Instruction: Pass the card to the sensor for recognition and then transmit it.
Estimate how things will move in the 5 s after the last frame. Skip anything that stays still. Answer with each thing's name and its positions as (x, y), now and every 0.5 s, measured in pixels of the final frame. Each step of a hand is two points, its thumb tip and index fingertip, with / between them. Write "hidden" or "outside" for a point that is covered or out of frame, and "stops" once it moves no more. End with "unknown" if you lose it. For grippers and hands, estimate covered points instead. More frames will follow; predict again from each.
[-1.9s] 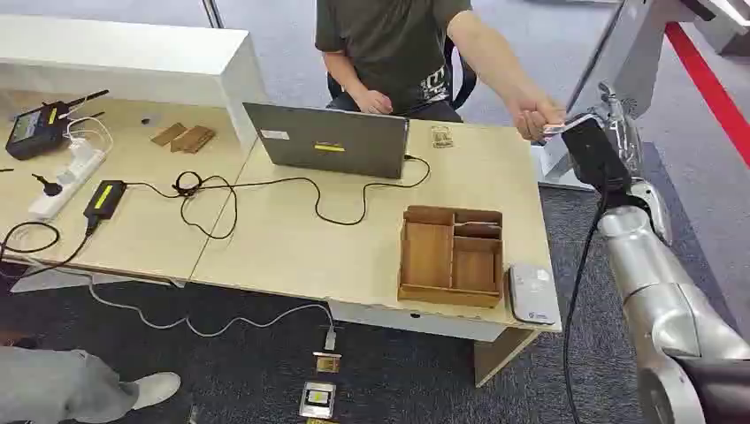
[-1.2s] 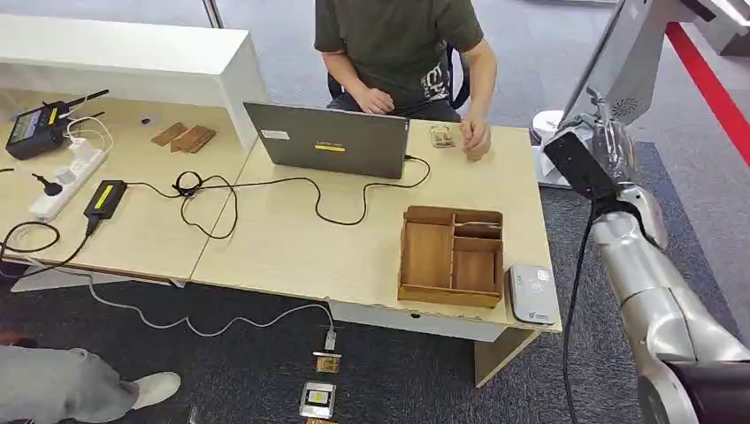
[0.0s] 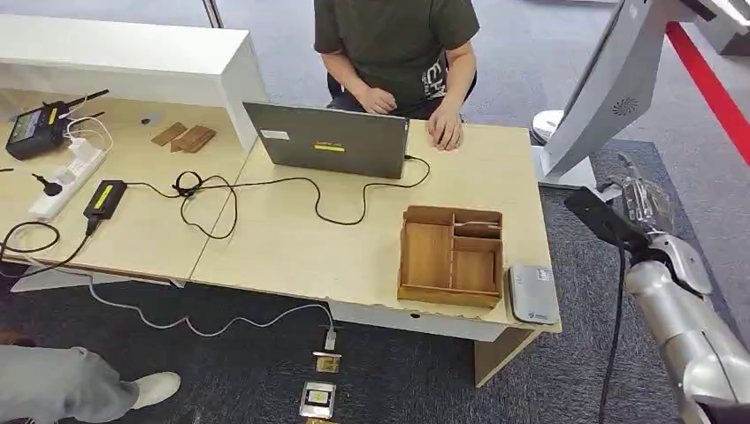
white card: (607, 193) (614, 200) (633, 207) (577, 217) (562, 213) (590, 207) (596, 226) (601, 246) (593, 263) (582, 279) (587, 294)
right robot hand: (604, 198)/(600, 187) (611, 205)/(607, 193) (628, 211)/(623, 198) (570, 222)/(566, 210) (554, 219)/(550, 208) (585, 213)/(580, 202) (590, 231)/(586, 221) (595, 250)/(592, 240) (588, 267)/(584, 256) (578, 283)/(574, 272) (582, 297)/(578, 286)

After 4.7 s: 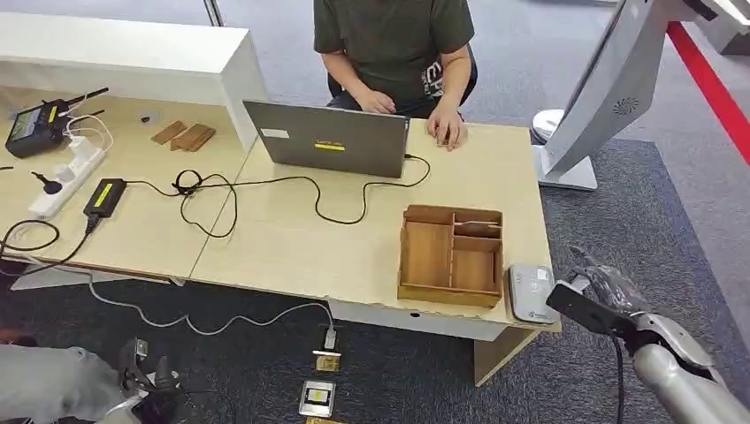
white card: (578, 286) (592, 300) (607, 314) (620, 307) (646, 220) (585, 198) (525, 175) (489, 164) (485, 169) (481, 167) (472, 141)
small patterned card: (444, 136) (445, 136) (445, 136) (493, 139) (507, 143) hidden hidden hidden hidden hidden hidden
right robot hand: (574, 289)/(570, 279) (588, 302)/(584, 291) (601, 315)/(598, 303) (614, 306)/(611, 294) (633, 230)/(630, 218) (575, 207)/(571, 196) (517, 185)/(511, 174) (481, 172)/(475, 163) (477, 178)/(471, 168) (476, 183)/(469, 166) (475, 191)/(465, 133)
human hand on the right: (429, 131)/(439, 144) (429, 132)/(439, 145) (430, 132)/(439, 145) (480, 141)/(493, 152) (490, 142)/(505, 151) (468, 136)/(482, 144) (447, 131)/(458, 137) (445, 142)/(459, 151) (446, 150)/(467, 164) (449, 145)/(467, 160) (451, 118)/(467, 130)

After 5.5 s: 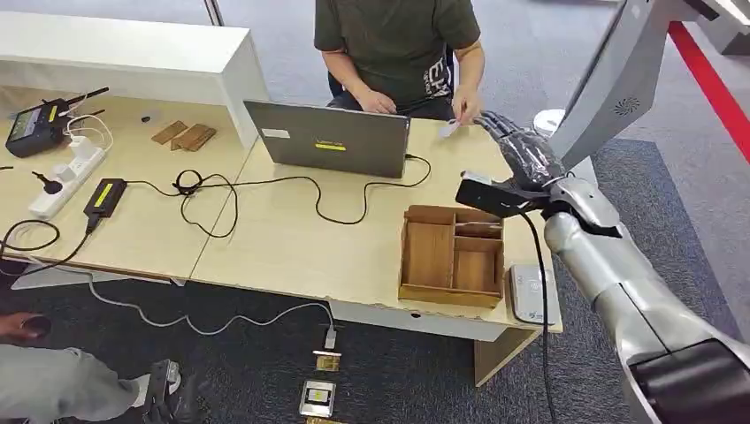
right robot hand: (466, 177)/(472, 118) (476, 189)/(483, 142) (505, 226)/(518, 179) (497, 235)/(509, 174) (490, 244)/(499, 169) (469, 243)/(469, 171) (460, 245)/(456, 179) (465, 242)/(463, 178) (467, 239)/(466, 179) (464, 240)/(460, 183) (464, 239)/(463, 185)
left robot hand: (183, 387)/(170, 362) (168, 406)/(161, 383) outside outside outside outside outside outside outside outside outside
human hand on the right: (456, 119)/(463, 124) (458, 128)/(466, 131) (439, 135)/(446, 149) stops
human hand on the left: (391, 103)/(391, 115) (393, 103)/(391, 115) (391, 103)/(391, 115) (391, 103)/(391, 115) (391, 103)/(391, 115) (388, 89)/(386, 102) (381, 91)/(372, 104) (376, 99)/(363, 111) (382, 99)/(373, 111) (396, 98)/(393, 110) (395, 100)/(395, 111)

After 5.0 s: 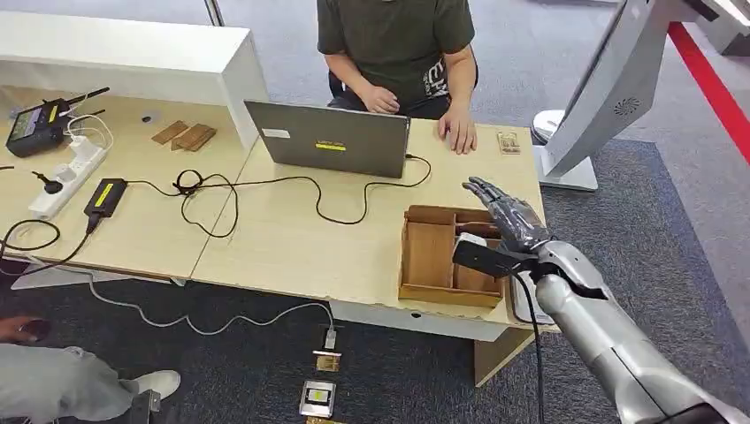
gold card: (477, 228) (477, 228) (477, 228) (477, 228) (477, 227) (483, 227) (483, 225) (480, 208) (482, 200) (485, 190) (488, 190)
right robot hand: (464, 239)/(463, 185) (463, 239)/(462, 186) (464, 240)/(463, 188) (466, 238)/(464, 196) (477, 228)/(474, 218) (488, 226)/(482, 218) (488, 219)/(480, 216) (486, 198)/(476, 198) (489, 188)/(477, 189) (491, 177)/(480, 178) (495, 180)/(485, 179)
human hand on the right: (442, 136)/(452, 149) (442, 136)/(452, 149) (442, 136)/(452, 149) (442, 136)/(452, 149) (442, 137)/(452, 149) (442, 137)/(452, 149) (442, 137)/(452, 149) (442, 137)/(452, 149) (443, 134)/(454, 146) (450, 133)/(464, 146) (464, 175)/(482, 193)

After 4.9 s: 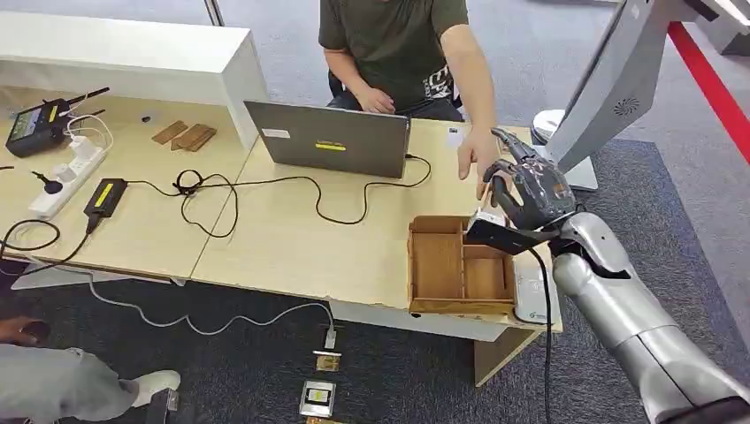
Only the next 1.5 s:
gold card: (488, 191) (489, 186) (457, 108) (456, 119)
right robot hand: (496, 179)/(485, 179) (493, 183)/(486, 176) (479, 207)/(496, 137) (538, 175)/(552, 108)
human hand on the right: (462, 177)/(480, 194) (473, 167)/(488, 189) (458, 103)/(457, 114) (456, 112)/(463, 117)

